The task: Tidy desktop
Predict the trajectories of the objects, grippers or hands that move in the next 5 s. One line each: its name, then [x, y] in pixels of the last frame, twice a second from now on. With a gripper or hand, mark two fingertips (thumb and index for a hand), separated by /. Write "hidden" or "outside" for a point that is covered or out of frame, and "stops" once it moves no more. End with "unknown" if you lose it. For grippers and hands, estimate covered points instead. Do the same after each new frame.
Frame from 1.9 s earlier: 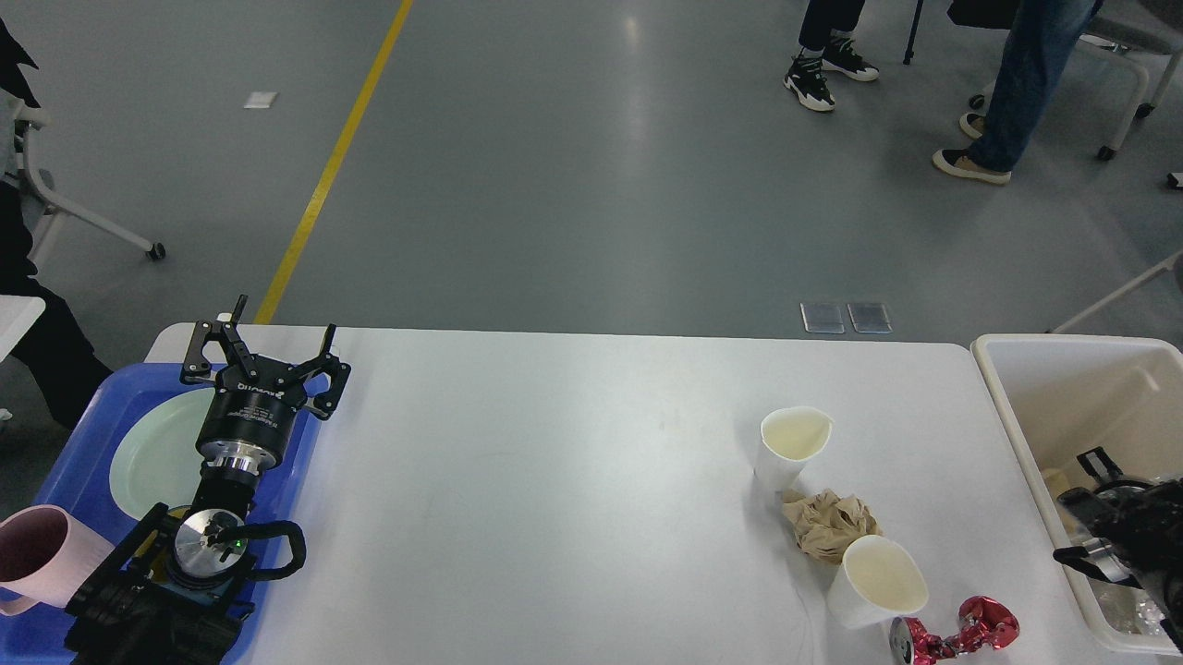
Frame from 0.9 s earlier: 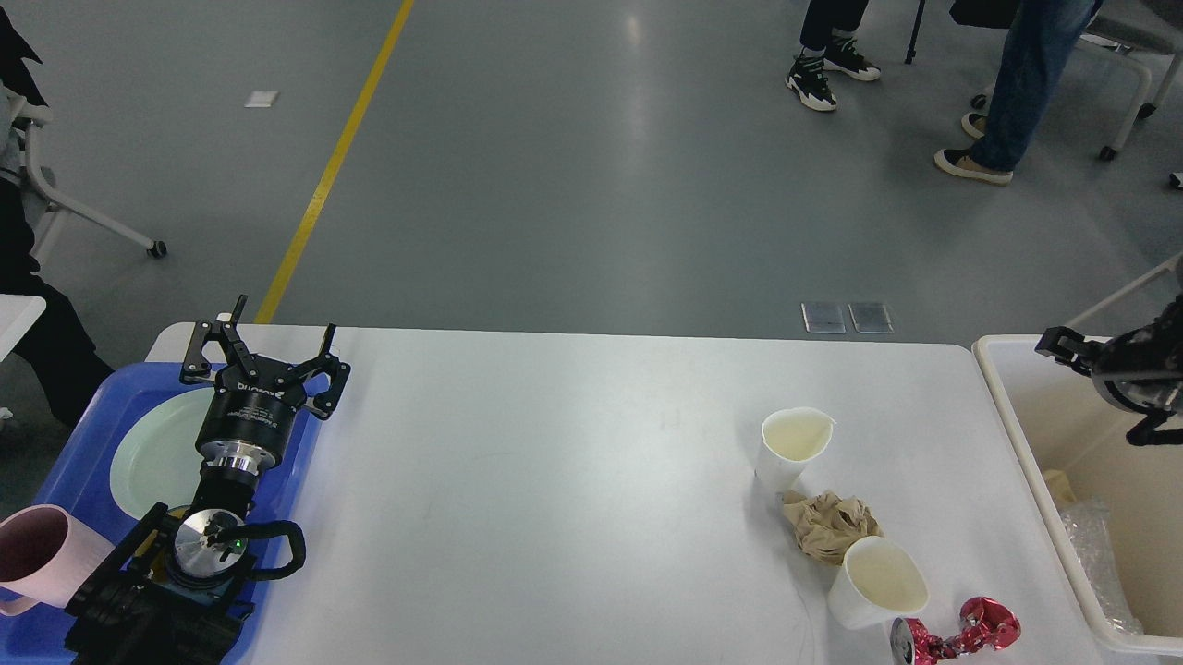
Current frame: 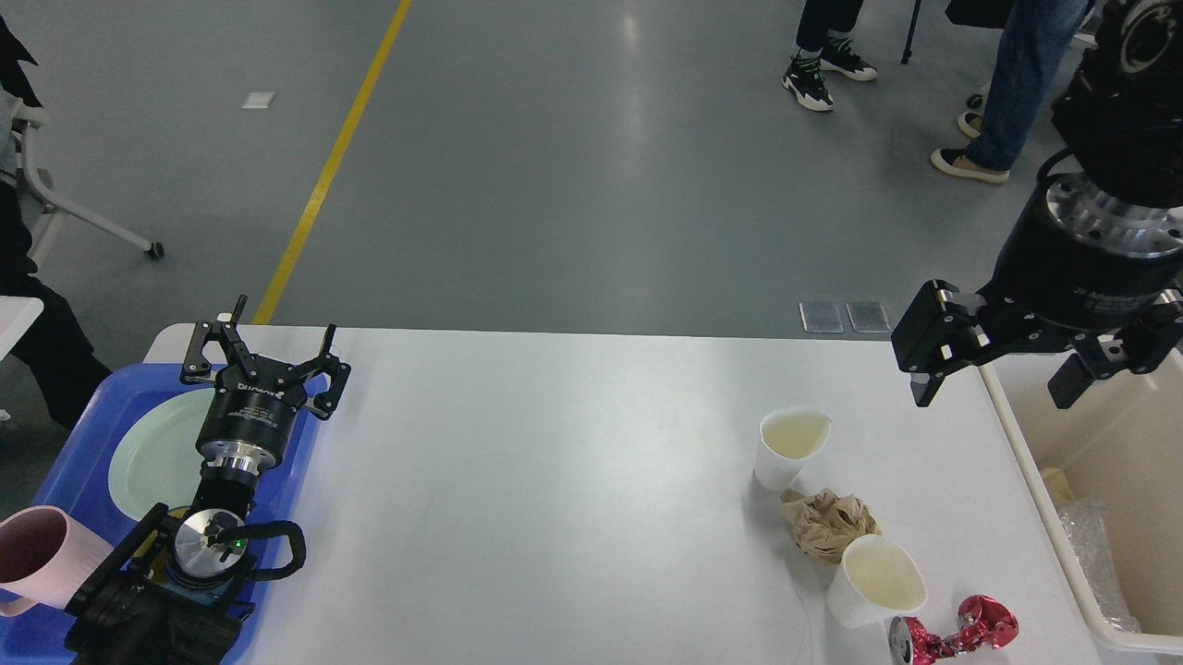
white paper cup: [876, 582] [876, 582] [876, 582] [876, 582] [876, 582] [875, 550] [884, 496] [938, 427] [1054, 416] [1137, 432] [1129, 528]
robot's right gripper: [932, 397]/[1061, 394] [899, 413]/[1018, 419] [909, 553]/[1004, 567] [876, 586]/[961, 604] [895, 591]/[919, 597] [897, 599]/[897, 599] [913, 554]/[913, 554] [951, 422]/[951, 422] [1068, 400]/[1068, 400] outside [1167, 546]/[1167, 546]

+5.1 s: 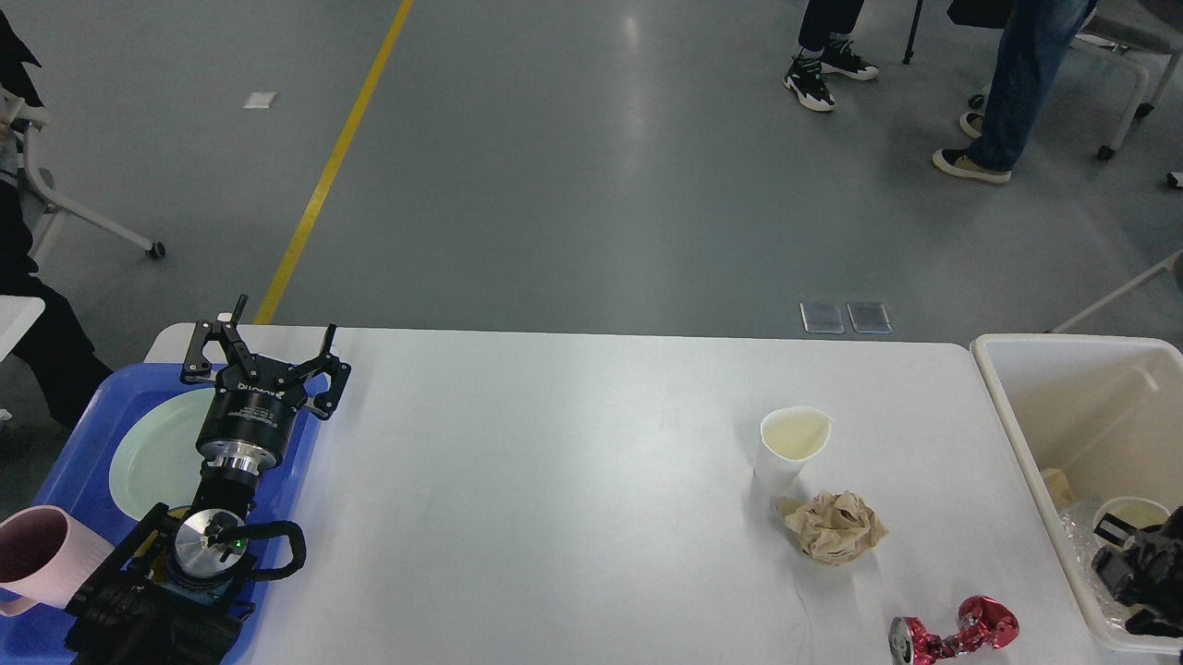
white paper cup: [1128, 539] [1121, 575] [1113, 580] [1105, 586] stops
robot's right gripper: [1166, 558]/[1166, 558] [1166, 593]/[1166, 593] [1138, 557]/outside [1122, 487]/outside [1027, 374]/[1120, 413] [933, 360]/[1055, 373] [892, 390]/[1020, 389] [854, 376]/[949, 389] [796, 430]/[873, 450] [791, 449]/[853, 471] [814, 460]/[814, 460]

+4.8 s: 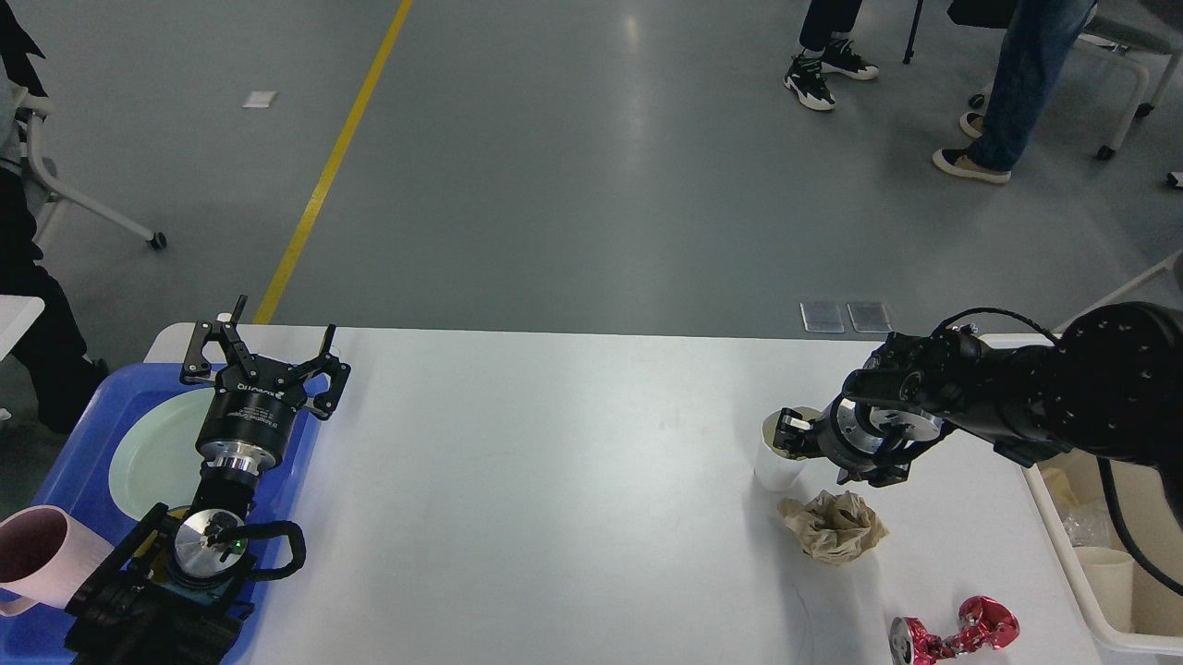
white paper cup: [791, 447] [787, 460] [809, 409] [910, 378] [1014, 352] [1102, 429] [1157, 517] [1147, 561] [1126, 587] [1114, 597] [1111, 598]
robot's right gripper: [813, 466]/[813, 466] [809, 465]/[809, 465] [836, 404]/[836, 404] [933, 353]/[933, 353] [1043, 348]/[1043, 348] outside outside outside [1155, 545]/outside [1149, 525]/outside [1069, 415]/[1153, 461]

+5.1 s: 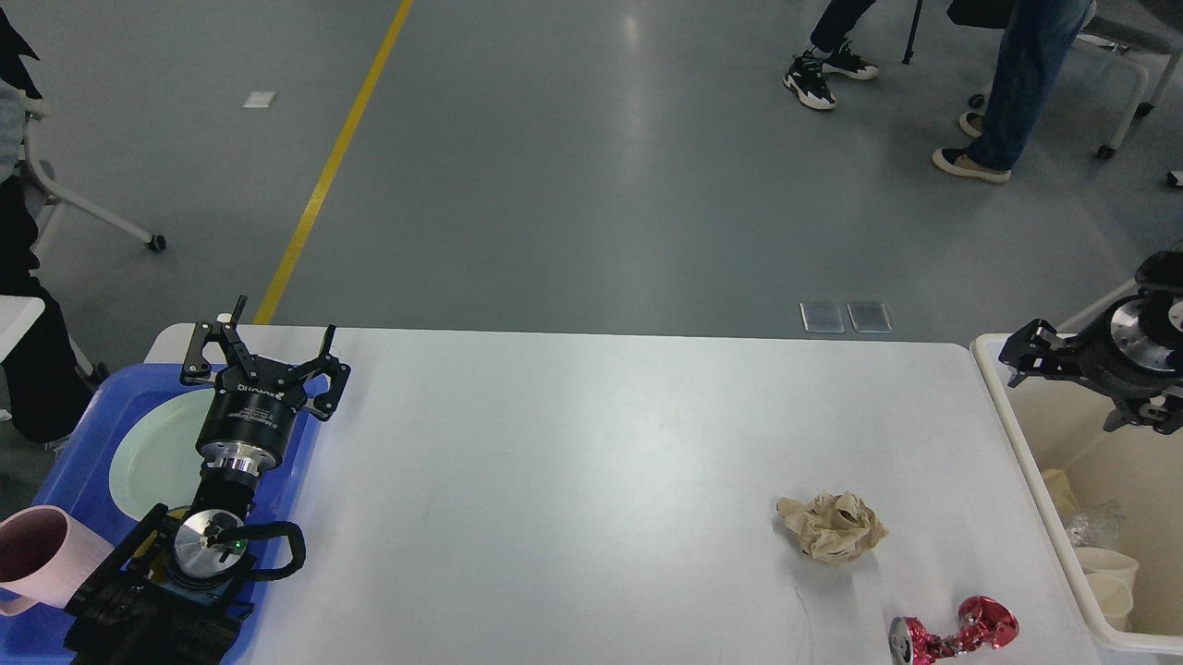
crumpled brown paper: [834, 528] [834, 528] [834, 528] [834, 528] [834, 528] [834, 528] [828, 530] [823, 533] [833, 516] [873, 465] [928, 417]
hand on the right: outside outside outside outside outside [1039, 6]/[1048, 13] [1061, 7]/[1070, 13] outside outside [989, 11]/[998, 22] outside
robot's right gripper: [1030, 387]/[1119, 427] [902, 339]/[1013, 348] [876, 389]/[994, 386] [872, 413]/[980, 417] [851, 441]/[941, 455] [819, 499]/[898, 523] [794, 521]/[862, 548] [822, 543]/[822, 543] [837, 524]/[837, 524] [882, 474]/[882, 474] [904, 439]/[904, 439]

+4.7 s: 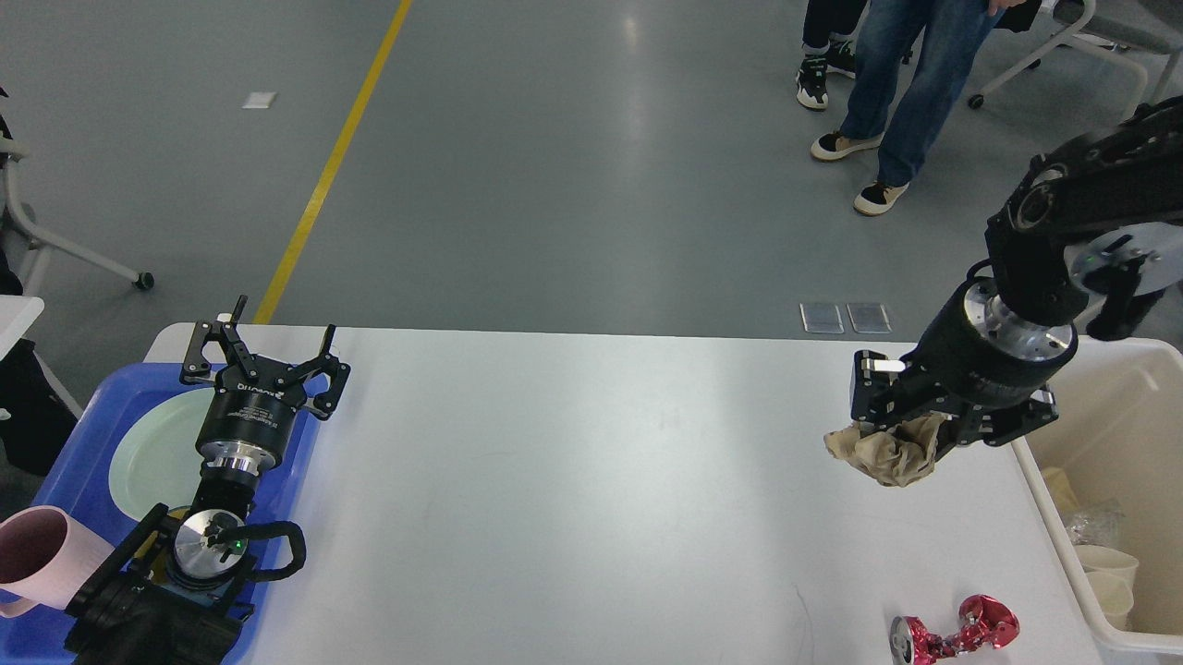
crumpled brown paper: [887, 449] [957, 393] [1054, 369] [1122, 375] [1157, 560] [1154, 561] [1150, 562] hidden hidden hidden hidden
hand on the right: [985, 6]/[994, 13] outside outside [694, 35]/[703, 45] [603, 49]/[612, 60] [482, 45]/[492, 57] [355, 58]/[368, 71] [270, 90]/[286, 103] [274, 77]/[287, 88] [279, 64]/[291, 74] [260, 67]/[278, 82]
robot's right gripper: [902, 444]/[902, 444] [917, 431]/[917, 431] [1106, 363]/[1106, 363] [1166, 448]/[1166, 448] outside [1155, 586]/[1174, 600] [1124, 540]/outside [1119, 511]/outside [1044, 409]/[1135, 446] [912, 379]/[1021, 392] [889, 377]/[1006, 379]

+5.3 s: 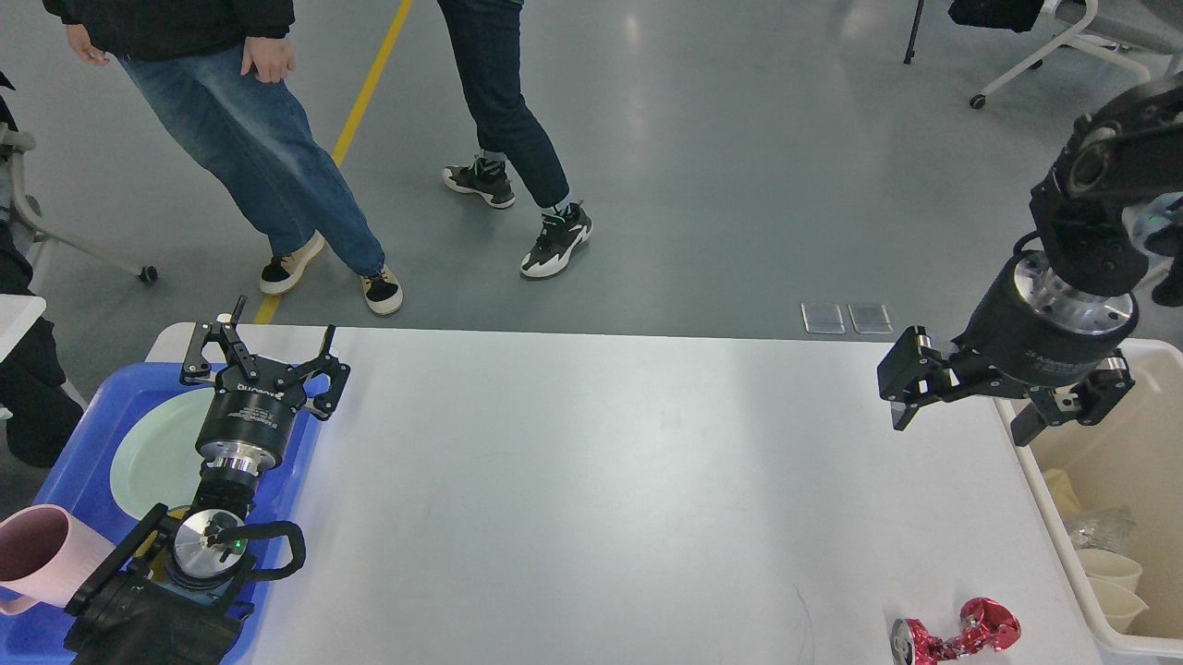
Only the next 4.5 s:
crushed red can: [954, 632] [954, 632] [954, 632] [954, 632] [952, 636] [950, 640] [947, 596] [938, 520] [937, 462] [984, 453]
hand on the right: [244, 72]/[263, 81] [255, 65]/[266, 76] [270, 54]/[286, 67] [277, 55]/[290, 65] [278, 56]/[291, 65] [279, 57]/[292, 66] [279, 59]/[292, 68] [278, 61]/[291, 71] [276, 63]/[289, 73] [270, 66]/[283, 77]
robot's right gripper: [913, 425]/[1024, 438] [1011, 485]/[1101, 551] [1003, 580]/[1081, 654] [968, 609]/outside [949, 615]/outside [955, 651]/[955, 651] [952, 630]/[952, 630] [947, 540]/[947, 540] [934, 463]/[934, 463] [993, 456]/[993, 456]

